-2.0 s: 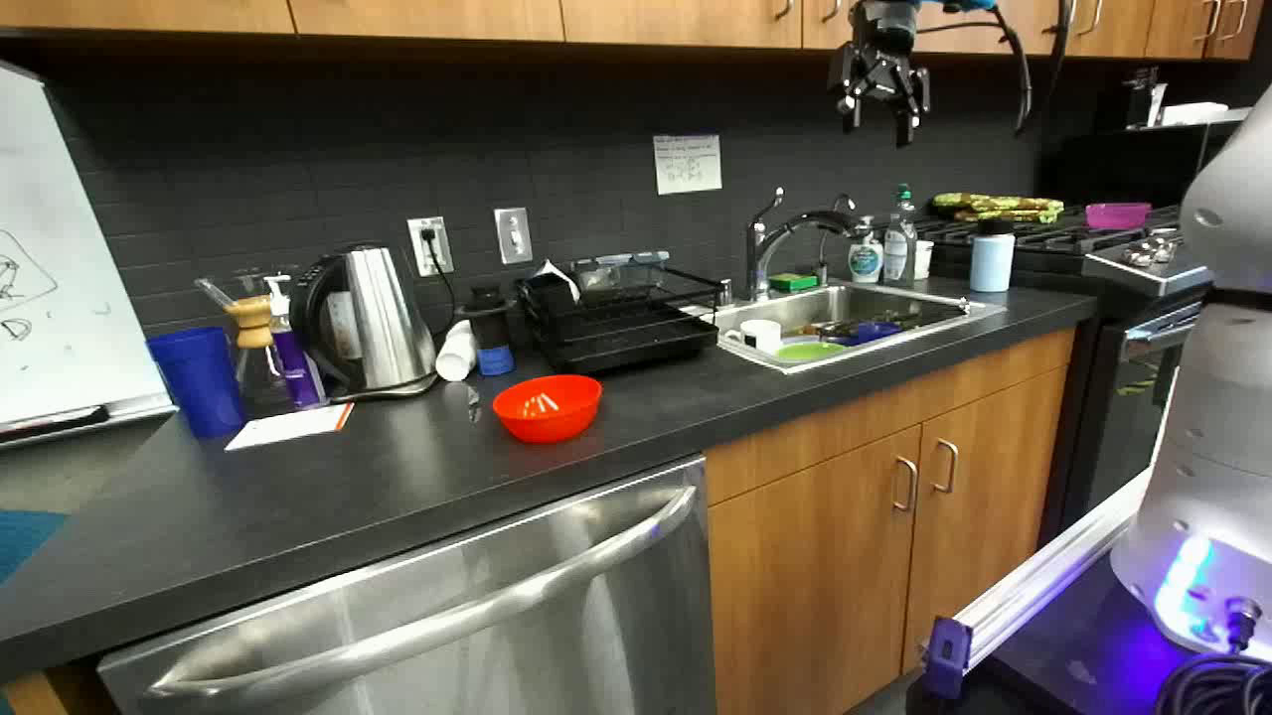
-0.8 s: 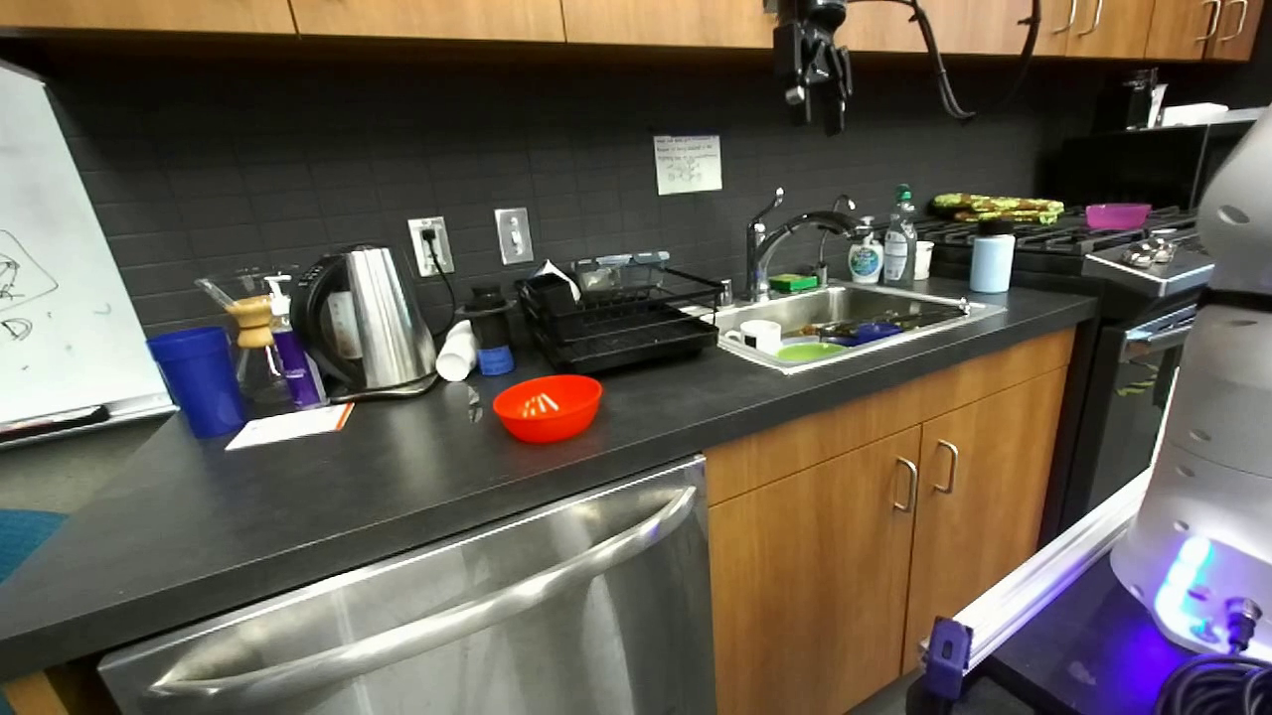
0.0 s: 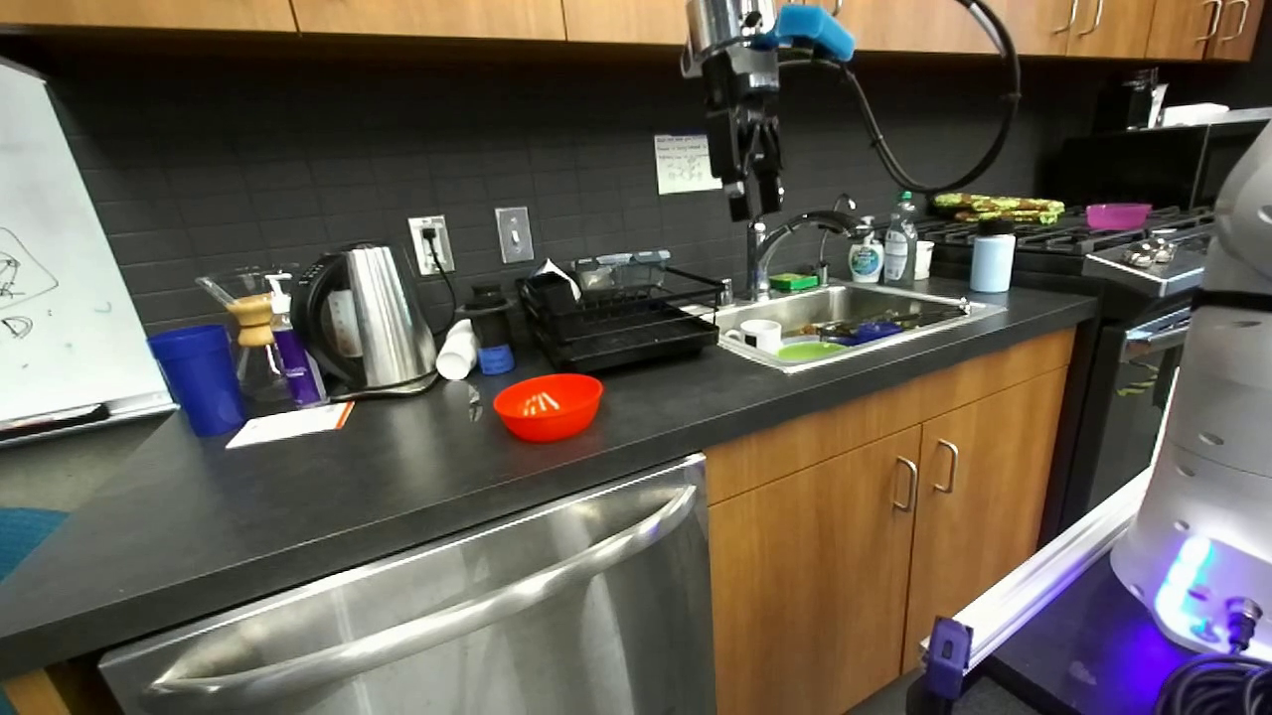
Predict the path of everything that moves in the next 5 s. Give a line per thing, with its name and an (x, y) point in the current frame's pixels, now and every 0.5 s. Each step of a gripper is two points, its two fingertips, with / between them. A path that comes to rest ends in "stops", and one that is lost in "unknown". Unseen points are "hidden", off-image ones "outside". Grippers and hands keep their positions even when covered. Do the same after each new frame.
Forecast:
gripper: (770, 216)/(743, 224) (763, 241)/(731, 253) (717, 276)/(684, 282) (673, 341)/(645, 360) (526, 294)/(462, 292) (448, 330)/(368, 341) (462, 401)/(394, 435) (459, 398)/(391, 432) (459, 398)/(392, 433) (432, 361)/(385, 405) (391, 333)/(347, 377)

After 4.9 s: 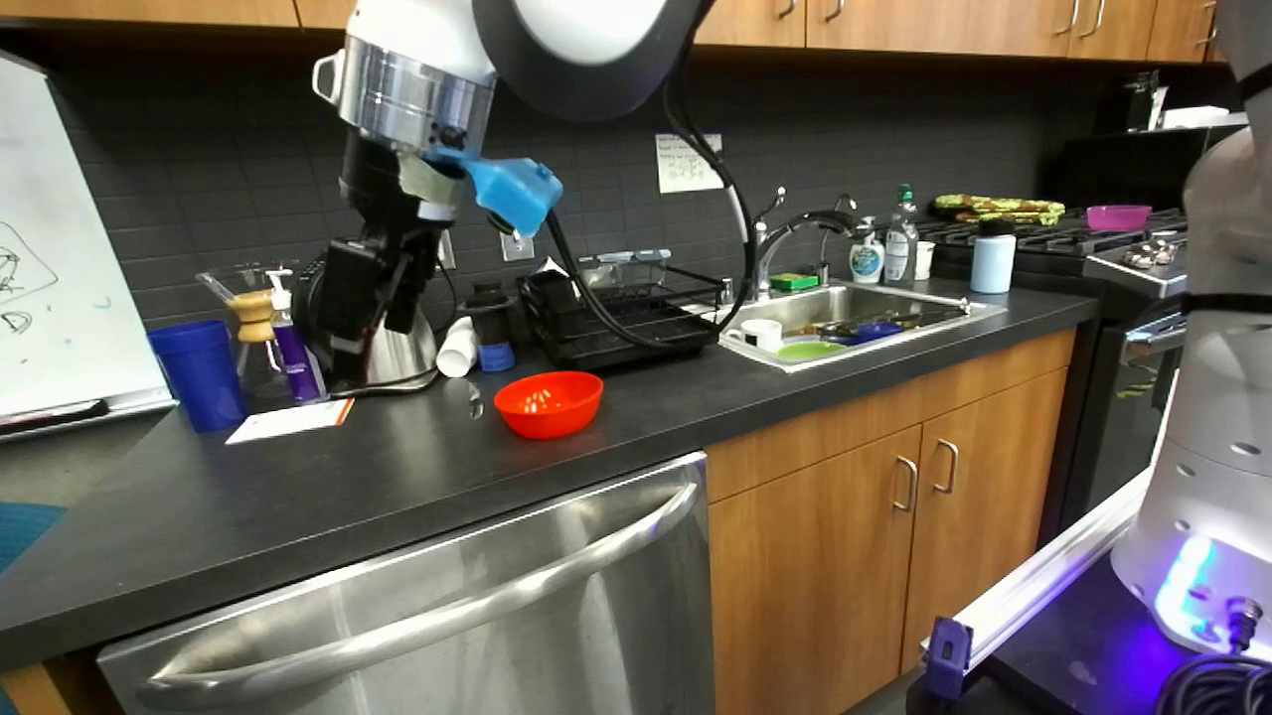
gripper: (396, 335)/(353, 379) (358, 320)/(313, 364) (343, 319)/(295, 368) (365, 317)/(307, 366) (398, 321)/(335, 367) (427, 329)/(367, 372) (441, 332)/(375, 363) (447, 304)/(381, 324) (436, 328)/(371, 354) (439, 338)/(377, 367) (463, 329)/(407, 357)

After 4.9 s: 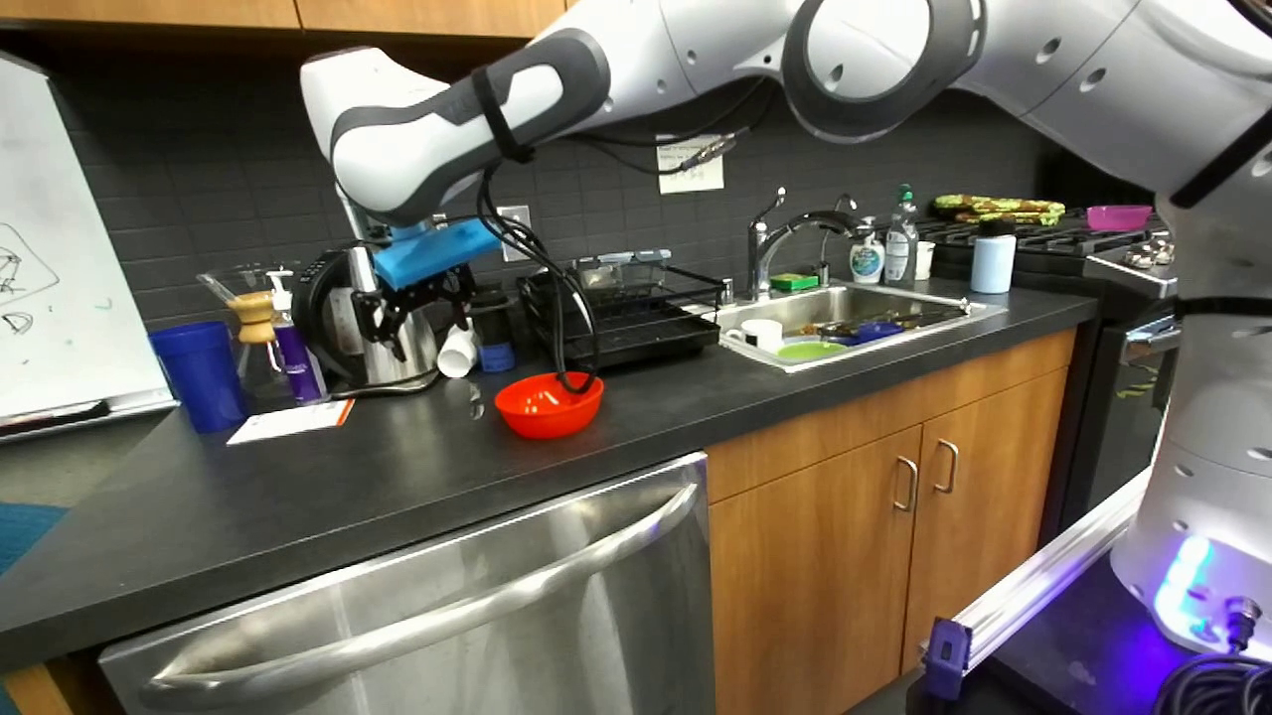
gripper: (461, 329)/(404, 358) (467, 334)/(412, 363) (462, 338)/(407, 366) (462, 343)/(406, 371) (456, 342)/(400, 370) (445, 319)/(386, 344) (451, 297)/(392, 323) (435, 311)/(376, 343) (455, 307)/(399, 338) (469, 325)/(416, 358) (468, 354)/(416, 390)

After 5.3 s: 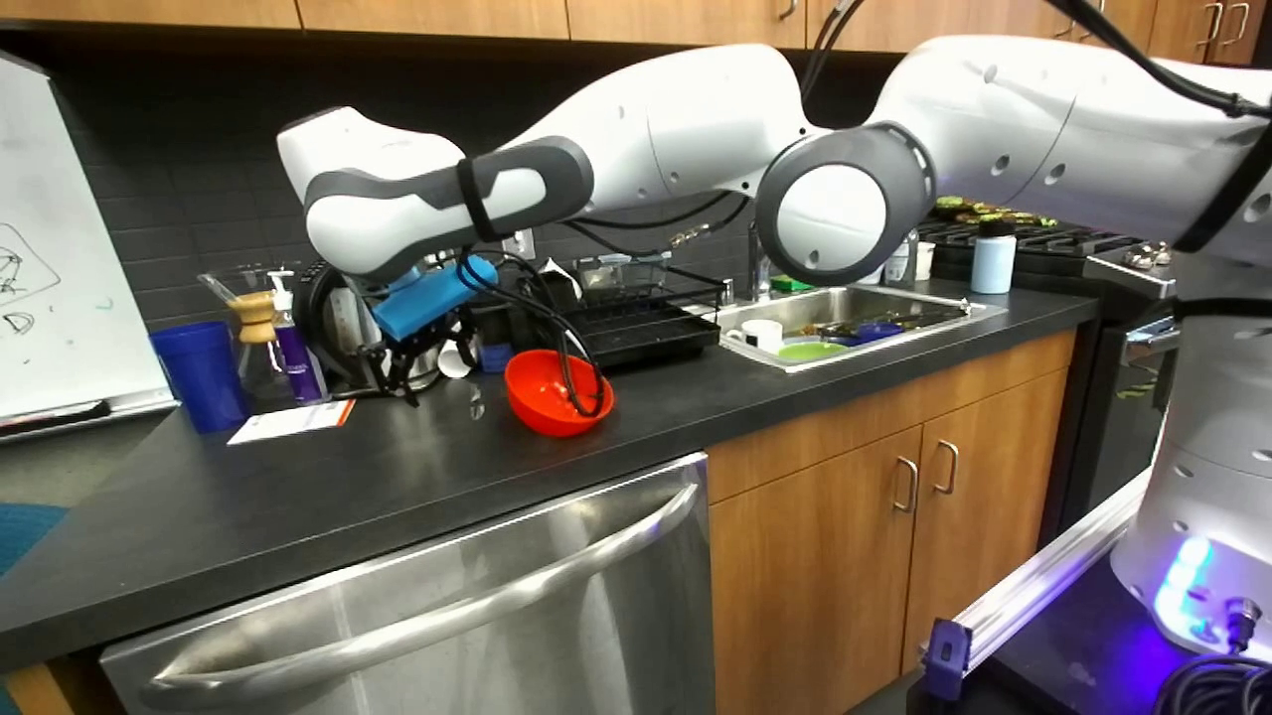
gripper: (469, 365)/(417, 402) (466, 365)/(416, 401) (441, 303)/(390, 339) (412, 290)/(354, 326) (333, 352)/(255, 399) (292, 371)/(200, 419) (249, 363)/(140, 401) (261, 337)/(158, 370) (265, 325)/(162, 354) (260, 306)/(157, 332) (219, 283)/(106, 303)

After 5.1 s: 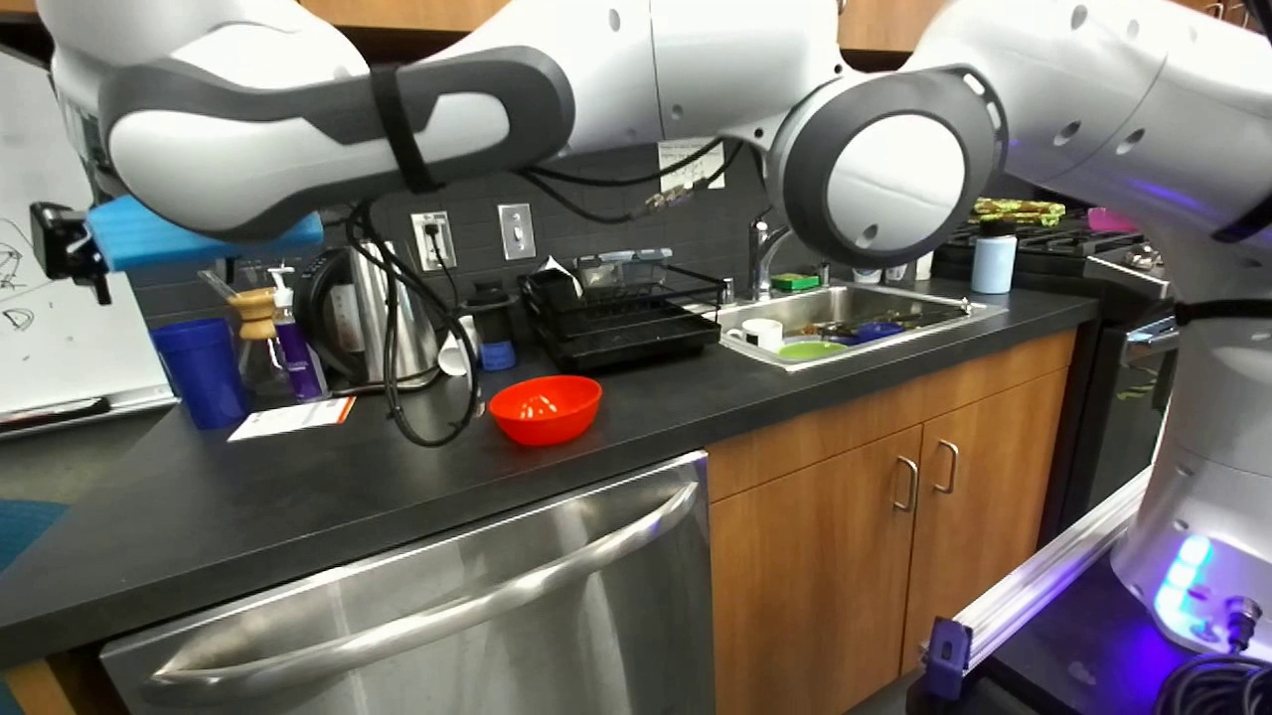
red bowl: (545, 409) (545, 409) (545, 409) (545, 409) (545, 409) (545, 409) (545, 408) (545, 407) (558, 403) (577, 397) (589, 395)
gripper: (221, 279)/(108, 298) (216, 284)/(101, 303) (257, 276)/(159, 300) (291, 265)/(204, 289) (293, 270)/(207, 296) (308, 261)/(225, 287) (323, 277)/(245, 305) (345, 284)/(273, 314) (393, 271)/(330, 300) (427, 274)/(371, 304) (455, 281)/(404, 311)

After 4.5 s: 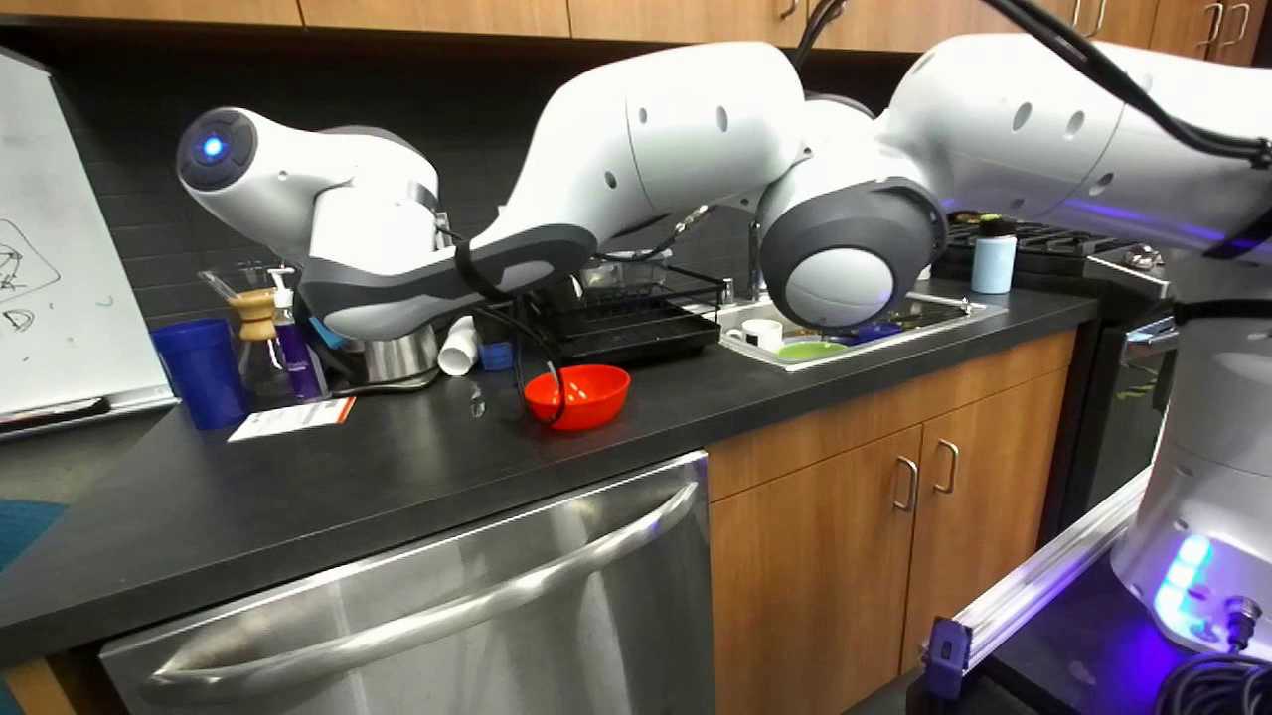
red bowl: (576, 397) (588, 395) (599, 393) (606, 391) stops
gripper: (426, 274)/(369, 303) (454, 280)/(402, 310) (482, 276)/(436, 308) (478, 276)/(431, 308) (466, 281)/(418, 314) (463, 285)/(414, 319) (439, 295)/(383, 330) (473, 325)/(422, 363) (478, 342)/(428, 383) (482, 346)/(431, 383) (500, 348)/(449, 378)

